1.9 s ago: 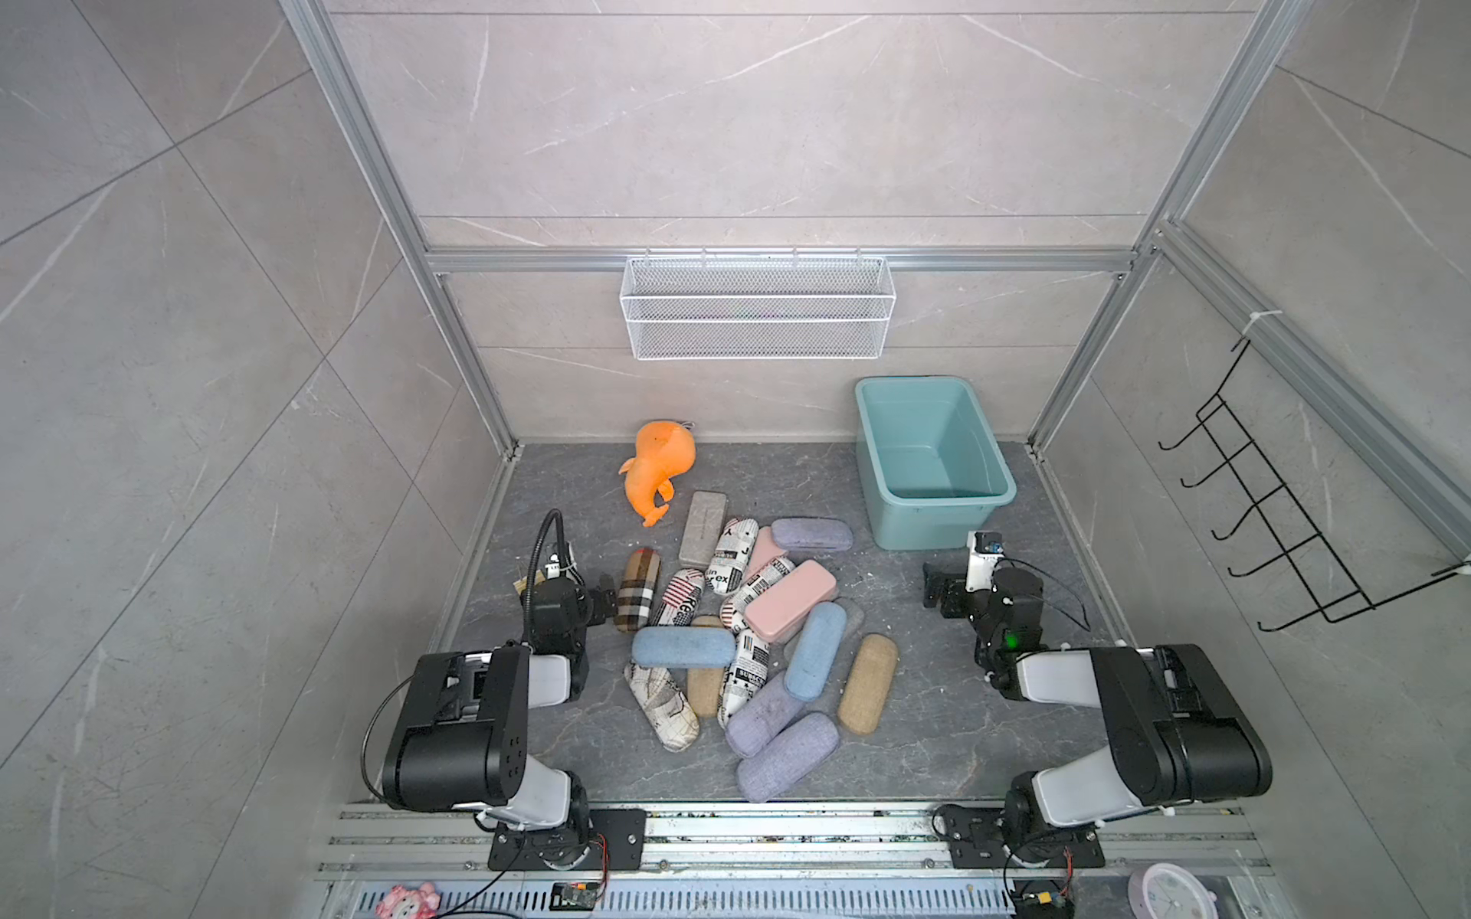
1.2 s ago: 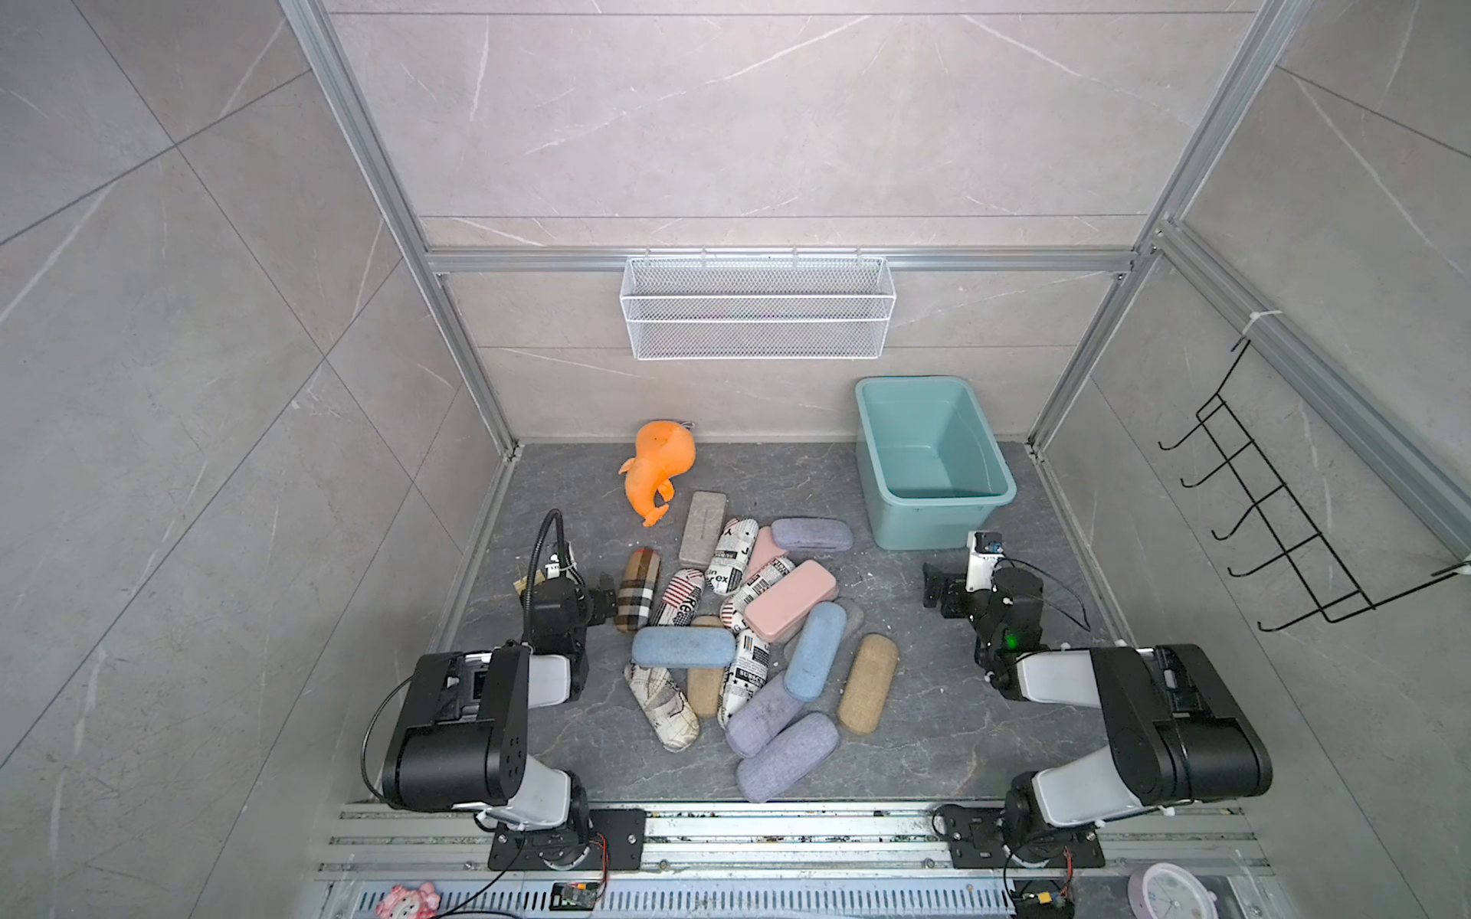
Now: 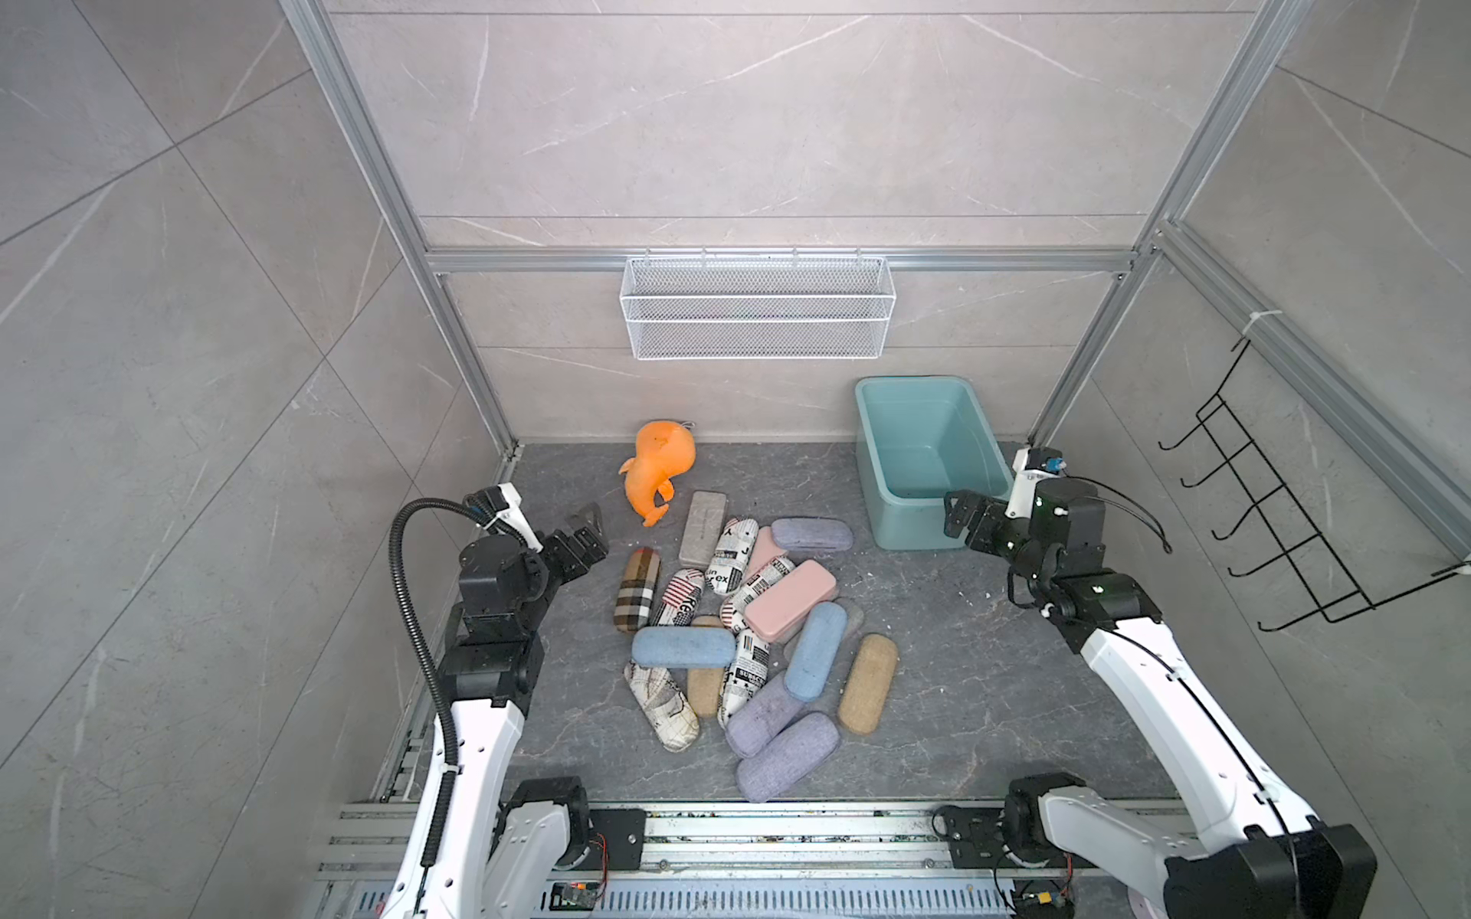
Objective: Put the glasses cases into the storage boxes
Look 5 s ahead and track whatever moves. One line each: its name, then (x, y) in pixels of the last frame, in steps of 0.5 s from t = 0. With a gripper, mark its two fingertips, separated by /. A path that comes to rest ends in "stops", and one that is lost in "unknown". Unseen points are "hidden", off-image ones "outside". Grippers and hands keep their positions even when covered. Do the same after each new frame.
teal plastic storage box: (931, 462) (931, 462) (931, 462) (934, 463) (947, 474) (969, 511) (977, 538) (977, 551) stops
robot's left gripper: (545, 534)/(596, 507) (569, 580)/(598, 549) (608, 599)/(636, 570) (614, 602)/(642, 573) (613, 600)/(642, 572) (640, 598)/(670, 574) (675, 592)/(713, 578) (670, 596)/(710, 583) (683, 604)/(725, 596) (765, 639)/(812, 654) (781, 649)/(829, 668)
robot's right gripper: (947, 496)/(1004, 511) (915, 493)/(949, 498) (878, 493)/(911, 491) (879, 485)/(894, 484) (897, 494)/(905, 493) (929, 557)/(937, 556) (925, 587)/(934, 586) (937, 598)/(951, 596) (922, 588)/(949, 586) (917, 577)/(961, 575) (919, 583)/(965, 581)

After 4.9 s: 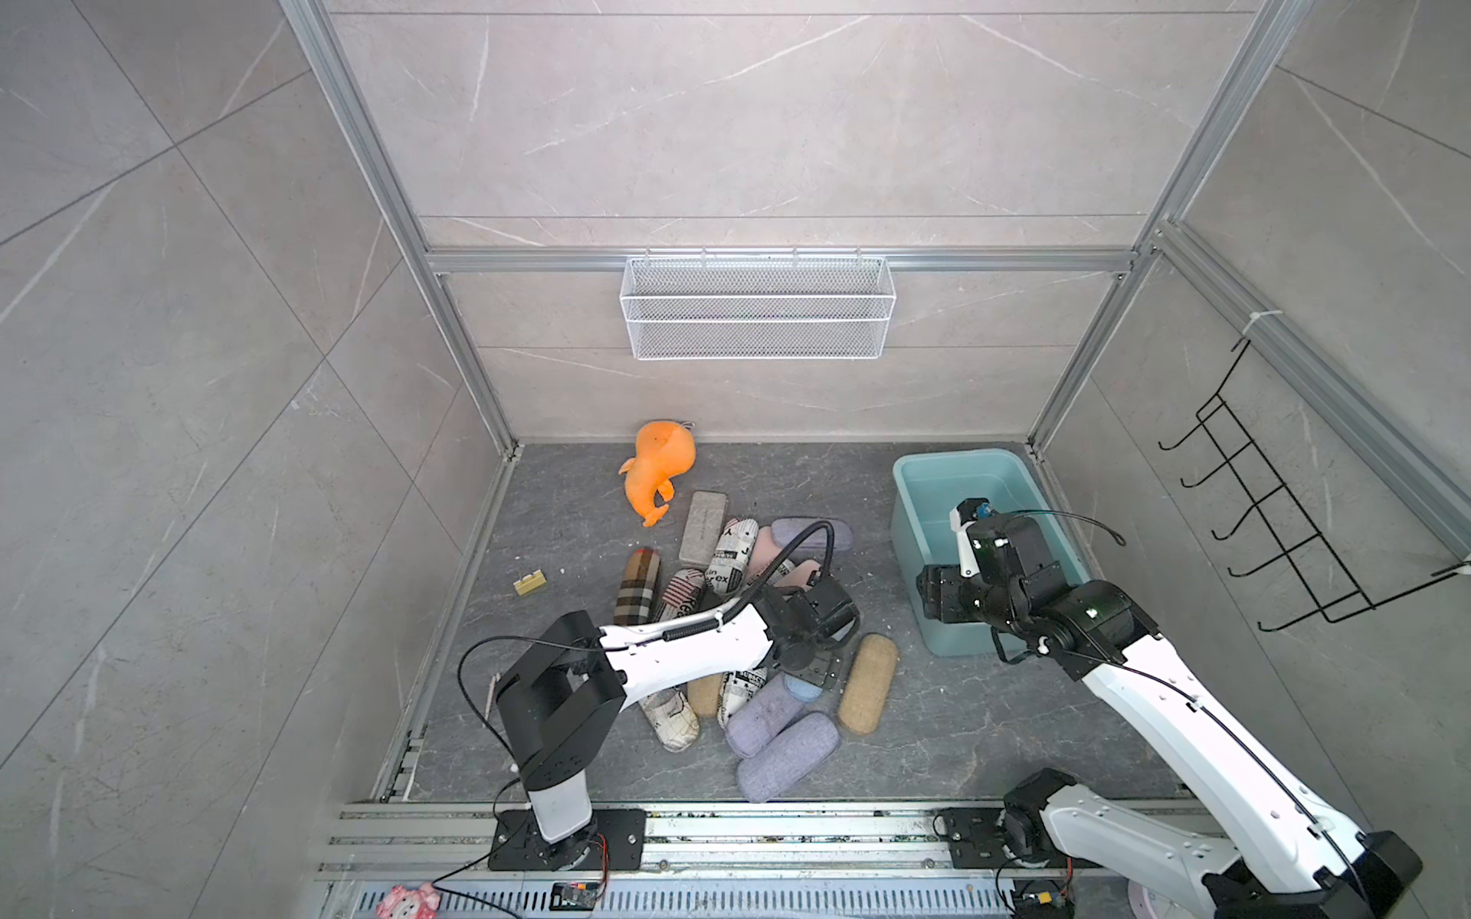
light blue glasses case: (816, 650) (816, 650) (816, 650) hidden hidden hidden hidden (813, 559) (829, 537) (845, 514) (885, 529)
robot's left gripper: (779, 649)/(828, 668) (785, 653)/(832, 673) (780, 648)/(830, 669) (787, 646)/(840, 669) (784, 658)/(828, 678) (788, 662)/(823, 677) (795, 613)/(830, 626) (793, 592)/(826, 603) (776, 591)/(827, 607) (693, 613)/(750, 613) (651, 633)/(710, 625)
robot's right gripper: (919, 582)/(965, 580) (918, 583)/(965, 581) (917, 587)/(963, 585) (918, 589)/(965, 587) (919, 591)/(964, 590) (916, 593)/(957, 592) (871, 567)/(901, 570) (807, 561)/(833, 562) (787, 554)/(804, 553) (812, 505)/(833, 503) (923, 497)/(947, 496)

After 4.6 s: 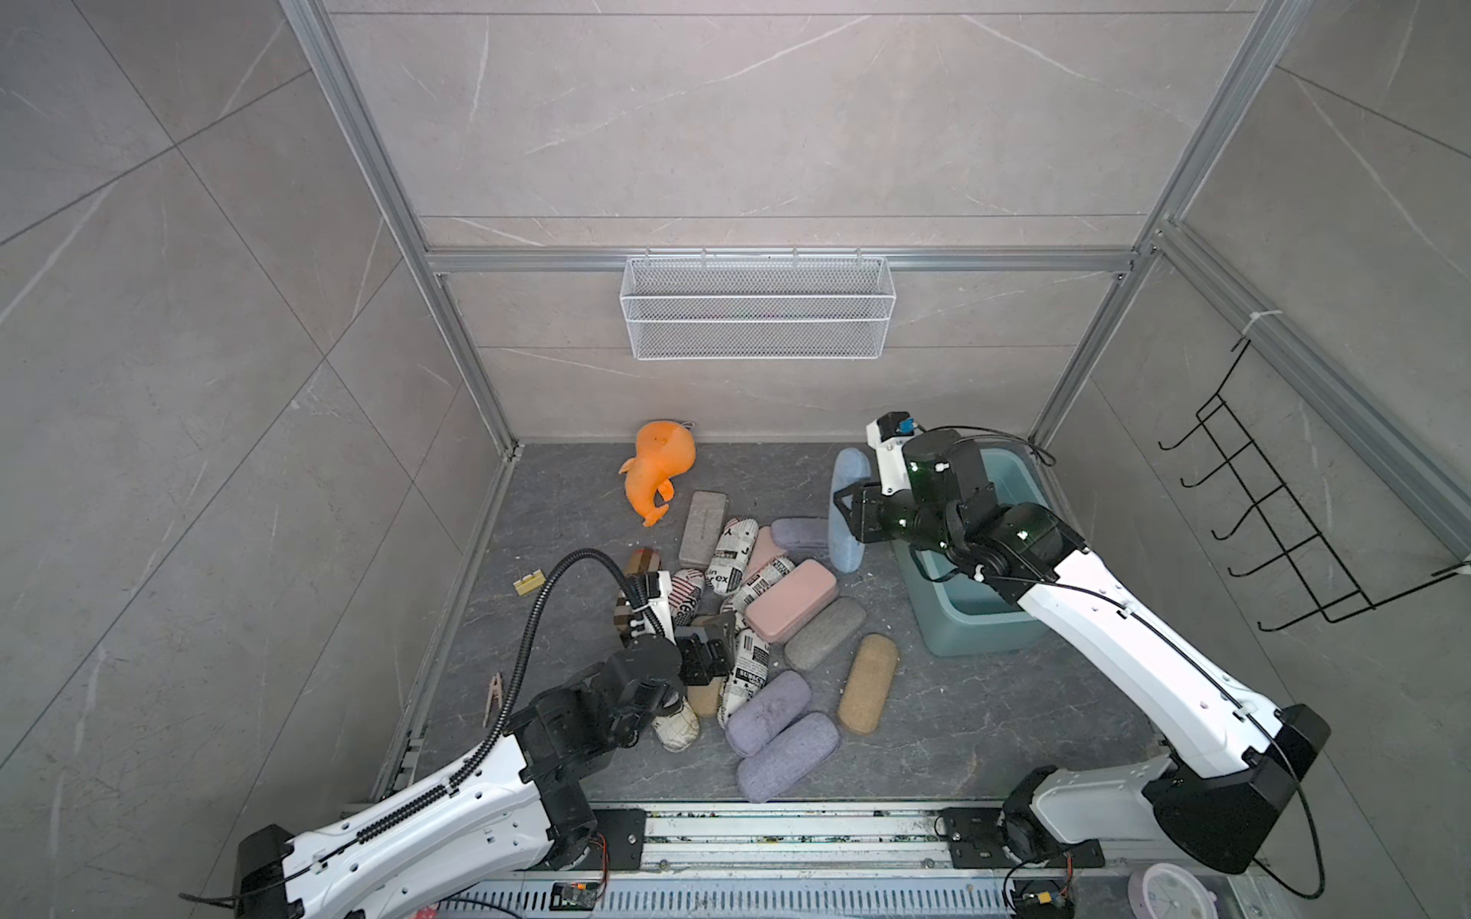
light blue glasses case: (848, 510) (894, 534) (940, 558) (957, 576) (935, 572) (926, 562) stops
robot's left gripper: (675, 620)/(733, 616) (652, 635)/(712, 627) (653, 635)/(713, 627) (658, 633)/(718, 628) (657, 631)/(717, 627) (656, 632)/(717, 627) (654, 631)/(715, 626) (650, 635)/(712, 629) (639, 630)/(702, 623) (659, 626)/(720, 623) (740, 589)/(793, 608)
robot's right gripper: (836, 498)/(857, 496) (937, 497)/(961, 496) (938, 529)/(961, 527) (947, 555)/(970, 556) (912, 561)/(934, 562) (917, 531)/(939, 531) (909, 552)/(929, 552) (900, 552)/(930, 552) (922, 522)/(961, 522) (909, 549)/(949, 546) (902, 565)/(957, 561)

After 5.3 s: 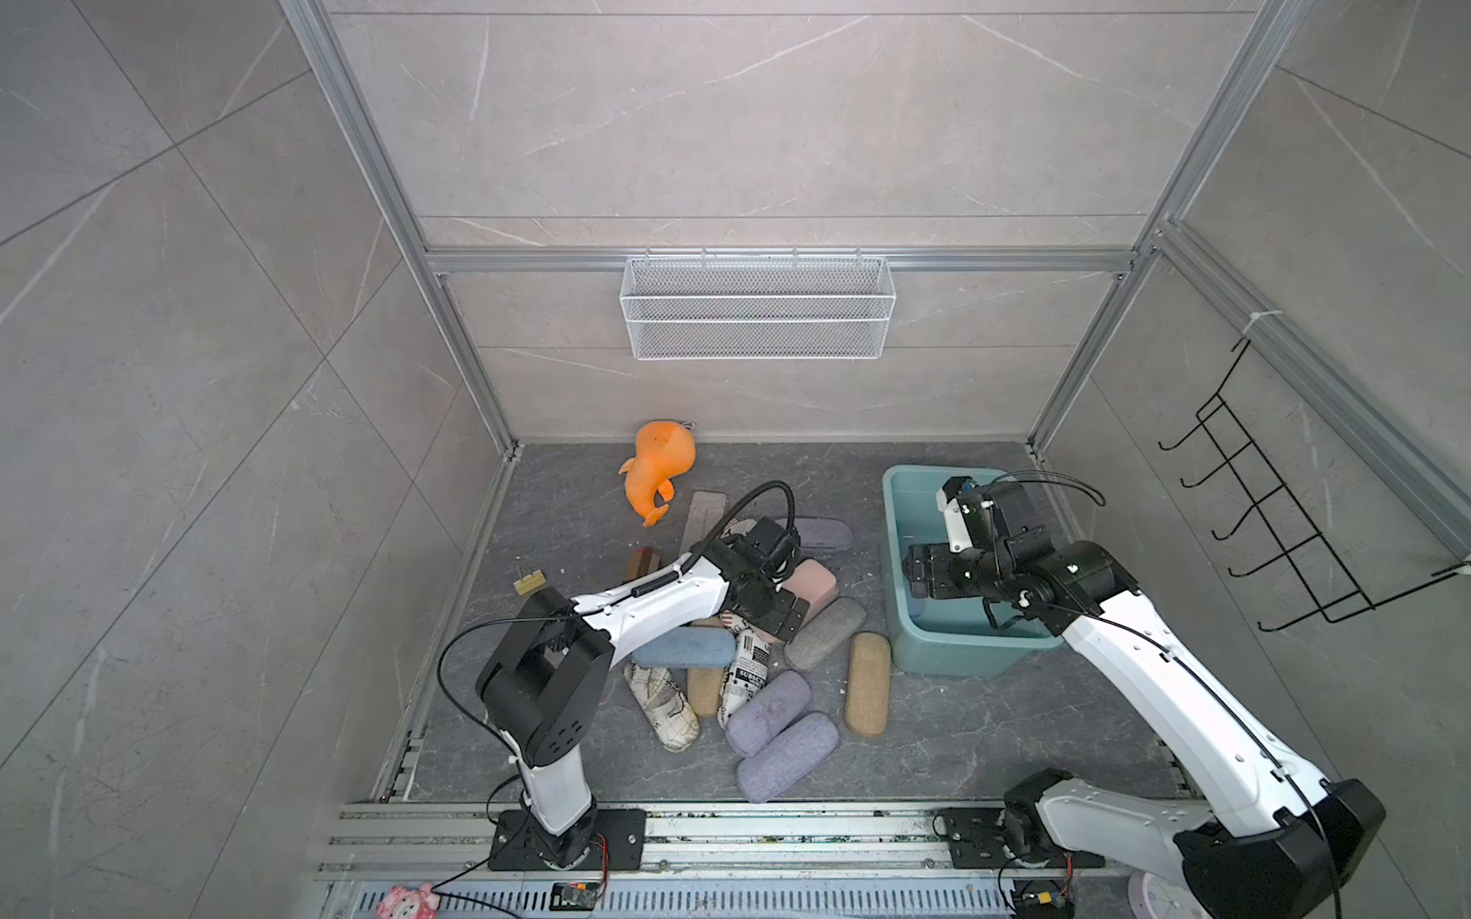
pink rectangular glasses case: (791, 600) (791, 600) (779, 581) (769, 561) (767, 541) (811, 521) (943, 507) (952, 563) stops
robot's left gripper: (750, 602)/(798, 627) (759, 613)/(794, 632) (754, 599)/(791, 616) (749, 591)/(784, 601) (749, 581)/(783, 591) (679, 599)/(731, 602) (629, 637)/(686, 622) (630, 640)/(687, 627) (638, 635)/(698, 625) (652, 604)/(712, 594) (699, 562)/(752, 565)
robot's right gripper: (905, 567)/(959, 563) (904, 568)/(951, 565) (892, 558)/(934, 559) (799, 534)/(835, 539) (759, 532)/(775, 535) (769, 496)/(786, 496) (958, 494)/(978, 496) (940, 550)/(957, 549) (915, 542)/(950, 542) (907, 531)/(948, 532) (896, 544)/(946, 546)

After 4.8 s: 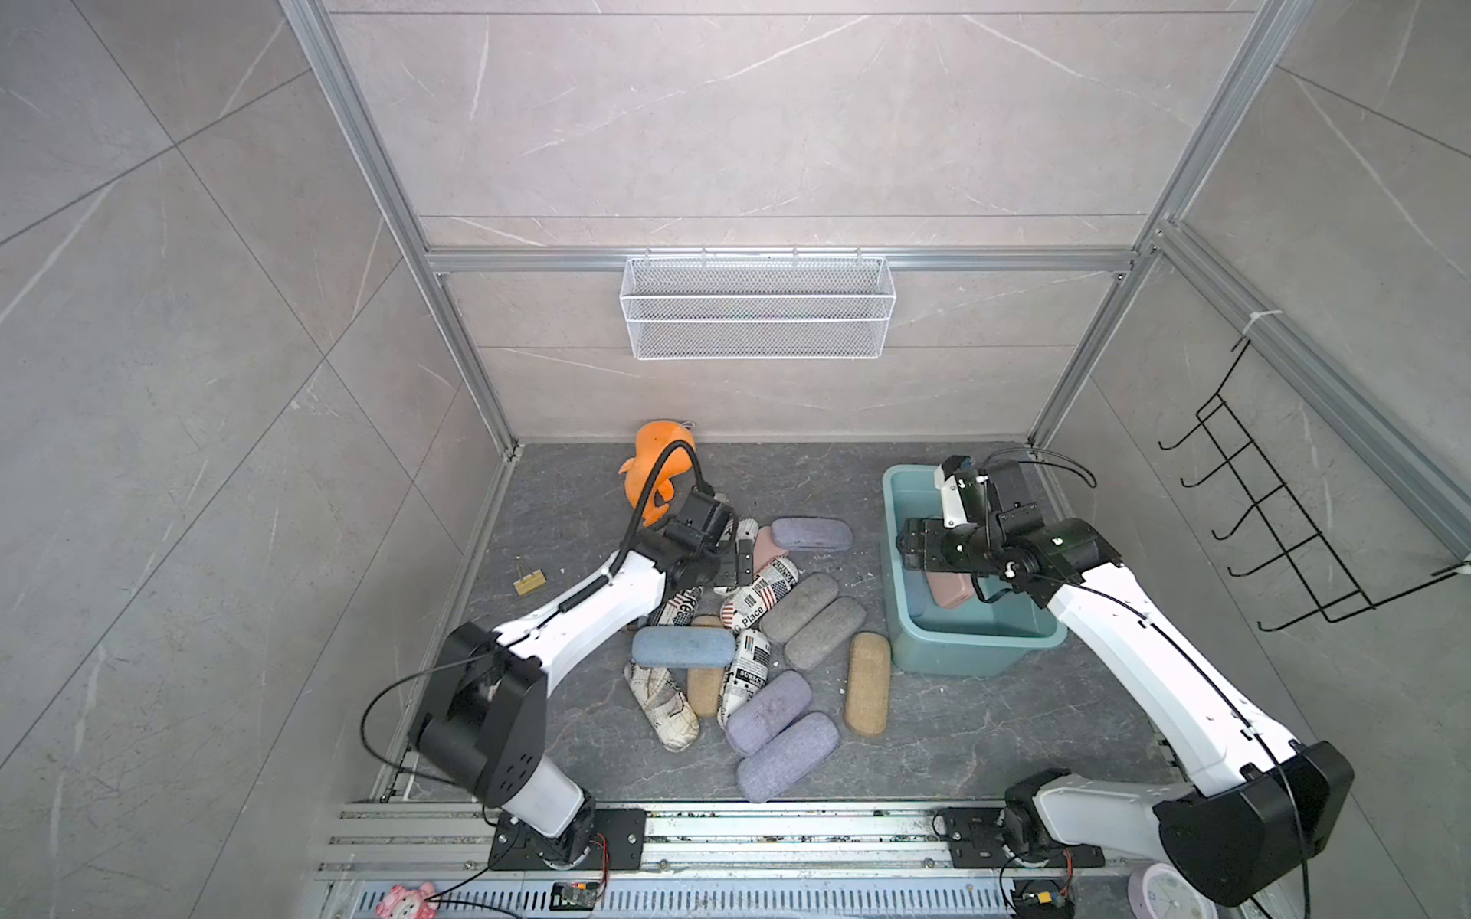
black and white printed glasses case: (731, 554) (731, 554) (730, 558) (734, 559) (749, 557) (766, 545) (783, 526) (910, 529) (981, 548) (979, 563) (977, 570)
robot's left gripper: (689, 564)/(745, 563) (701, 569)/(749, 572) (715, 571)/(747, 574) (715, 580)/(745, 582) (744, 580)/(769, 585) (745, 578)/(769, 584) (719, 579)/(758, 587) (630, 626)/(679, 607) stops
robot's right gripper: (898, 542)/(948, 544) (888, 548)/(936, 549) (879, 544)/(923, 543) (848, 542)/(889, 541) (762, 539)/(800, 539) (745, 536)/(766, 536) (749, 521)/(770, 520) (943, 479)/(970, 481) (973, 534)/(998, 531) (958, 534)/(989, 530) (941, 502)/(980, 502)

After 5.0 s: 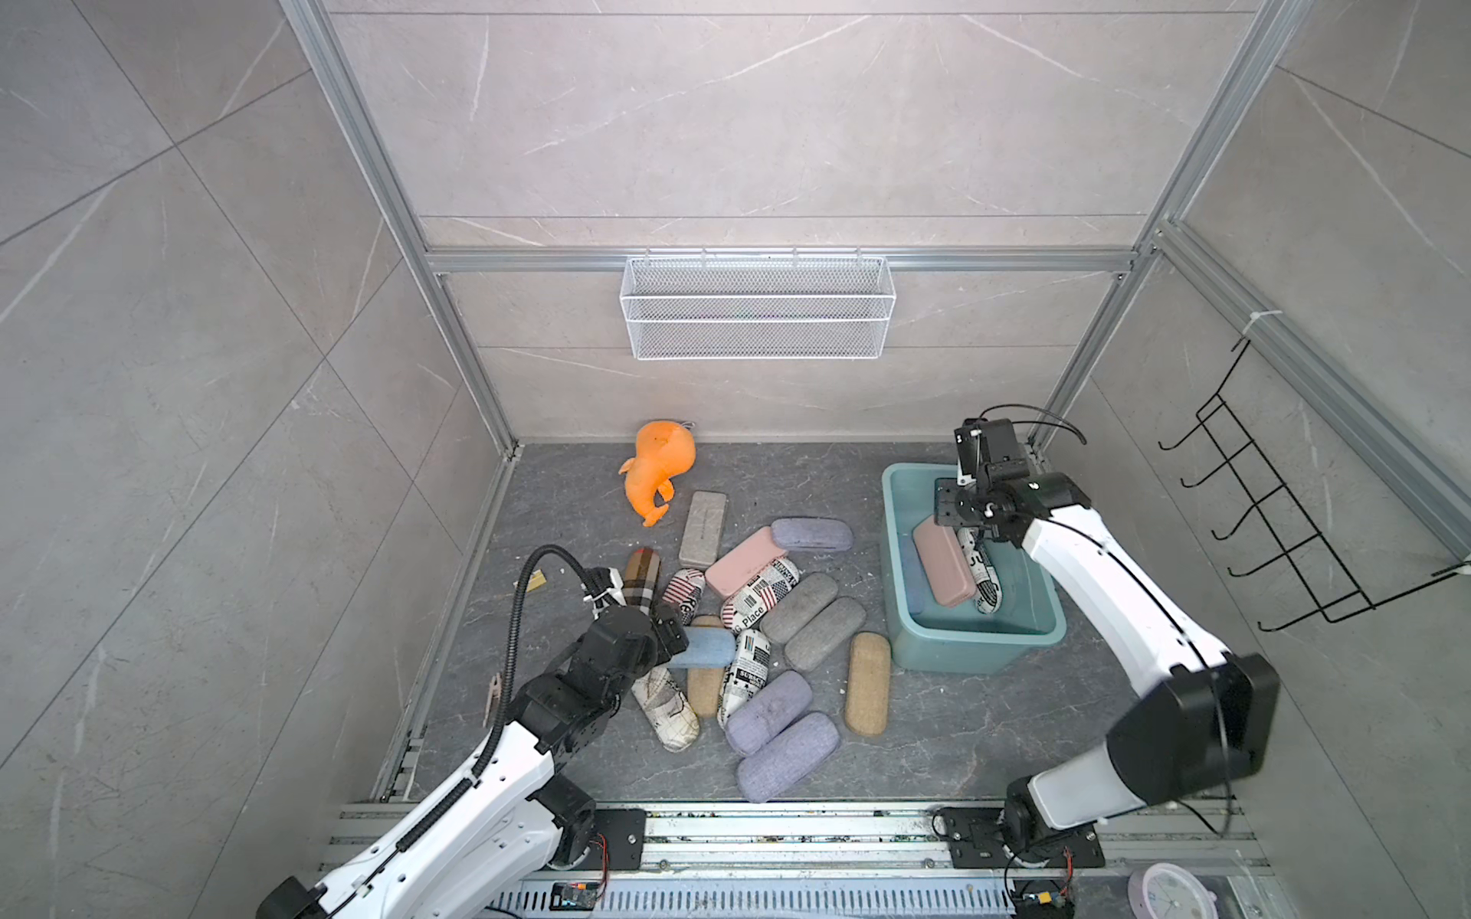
brown plaid glasses case: (637, 588) (637, 588) (637, 588) (637, 588) (637, 588) (637, 588) (631, 565) (648, 553) (681, 560) (694, 564) (731, 533)
robot's left gripper: (622, 628)/(677, 608) (614, 632)/(667, 608) (599, 591)/(651, 569) (617, 607)/(667, 591) (617, 607)/(664, 593) (615, 615)/(656, 601) (613, 609)/(647, 597) (680, 595)/(709, 593) (698, 583)/(724, 588) (695, 585)/(723, 591) (654, 594)/(697, 592)
robot's right gripper: (941, 502)/(980, 502) (886, 557)/(927, 554) (869, 551)/(910, 548) (863, 551)/(904, 549) (849, 557)/(887, 554) (843, 558)/(880, 554) (832, 559)/(867, 554) (768, 558)/(804, 550) (680, 550)/(721, 538) (681, 544)/(706, 537) (693, 517)/(715, 511)

